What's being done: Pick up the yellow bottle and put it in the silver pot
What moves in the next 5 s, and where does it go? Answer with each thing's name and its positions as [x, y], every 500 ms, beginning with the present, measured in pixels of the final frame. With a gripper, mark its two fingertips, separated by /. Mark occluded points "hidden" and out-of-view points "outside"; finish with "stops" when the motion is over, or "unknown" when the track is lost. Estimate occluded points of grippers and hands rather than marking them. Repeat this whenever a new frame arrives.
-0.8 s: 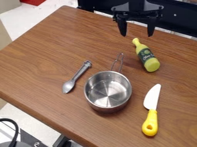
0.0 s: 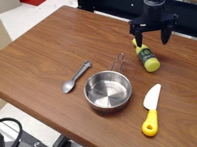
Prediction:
yellow olive oil bottle: [147, 56] [147, 56] [147, 56] [150, 55] [151, 55] [143, 55] [128, 56] [113, 57] [105, 64] [102, 73] [105, 81]
black robot gripper: [140, 47]/[164, 44] [136, 50]/[160, 48] [136, 56]/[158, 54] [140, 64]/[161, 61] [143, 64]/[162, 61] [134, 64]/[152, 63] [118, 64]/[136, 65] [102, 64]/[120, 68] [95, 70]/[113, 75] [91, 78]/[109, 84] [92, 80]/[111, 86]

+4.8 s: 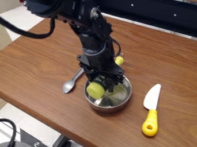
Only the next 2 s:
yellow olive oil bottle: [104, 80] [105, 82] [106, 84] [108, 86] [108, 86]
black robot gripper: [93, 86]/[111, 92] [90, 72]/[110, 78] [87, 59]/[110, 63] [83, 46]/[108, 49] [79, 36]/[103, 37]

